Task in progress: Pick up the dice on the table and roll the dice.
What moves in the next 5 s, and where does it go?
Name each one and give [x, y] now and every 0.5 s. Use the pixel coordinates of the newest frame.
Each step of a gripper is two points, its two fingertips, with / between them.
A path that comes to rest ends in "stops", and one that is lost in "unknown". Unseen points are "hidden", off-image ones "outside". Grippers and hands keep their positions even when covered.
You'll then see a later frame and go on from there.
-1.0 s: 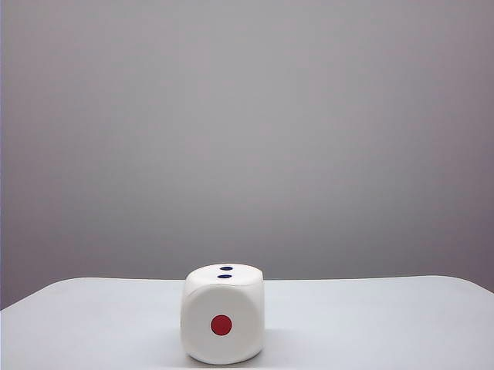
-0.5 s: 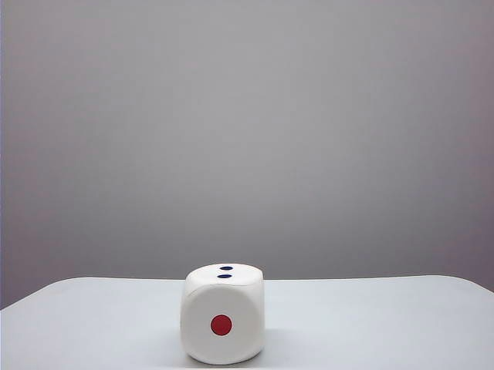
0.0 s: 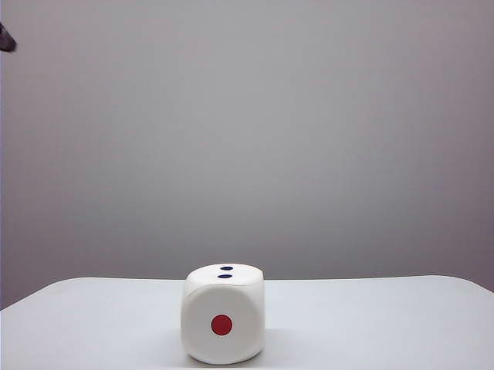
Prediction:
large white dice: [223, 313] [223, 313] [223, 313] [223, 313] [223, 313] [223, 313] [222, 312] [225, 298] [263, 246] [261, 173] [177, 295]
robot's left gripper: [11, 51]/[11, 51] [44, 65]/[44, 65] [43, 75]/[63, 71] [57, 98]/[75, 94] [55, 105]/[73, 100] [62, 106]/[78, 100] [62, 109]/[77, 102] [59, 112]/[74, 105] [70, 98]/[86, 92] [83, 76]/[98, 71] [107, 52]/[120, 41]
robot's right gripper: outside [432, 39]/[436, 40] [324, 159]/[350, 173] [272, 201]/[320, 232] [235, 266]/[291, 295] [223, 256]/[277, 292] [202, 272]/[252, 307] [220, 282]/[230, 288] [259, 217]/[270, 221] [267, 106]/[284, 114] outside

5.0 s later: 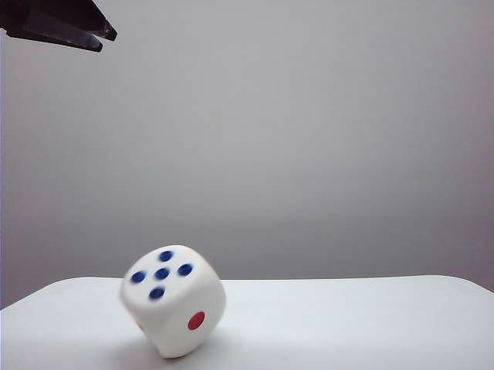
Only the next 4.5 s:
large white dice: [174, 300] [133, 322] [124, 330] stops
robot's left gripper: [107, 52]/[120, 41] [51, 117]/[66, 112] outside outside outside outside outside outside outside outside
robot's right gripper: outside [309, 36]/[357, 76] [289, 48]/[334, 101] [370, 15]/[377, 20] outside outside outside outside outside outside

